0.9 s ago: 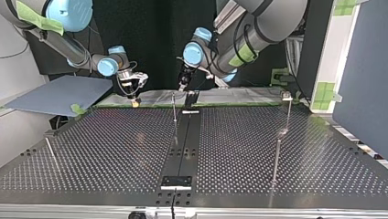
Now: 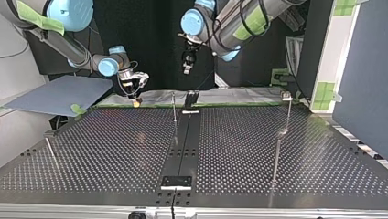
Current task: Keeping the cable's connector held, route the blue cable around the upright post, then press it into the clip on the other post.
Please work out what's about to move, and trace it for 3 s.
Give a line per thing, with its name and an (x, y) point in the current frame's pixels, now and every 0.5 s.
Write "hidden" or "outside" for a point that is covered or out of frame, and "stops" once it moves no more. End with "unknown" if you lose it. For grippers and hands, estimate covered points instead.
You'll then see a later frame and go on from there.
thin blue cable: (199, 86) (201, 84) (204, 81) stops
robot's left gripper: (185, 68) (199, 67) (211, 60) (217, 52) stops

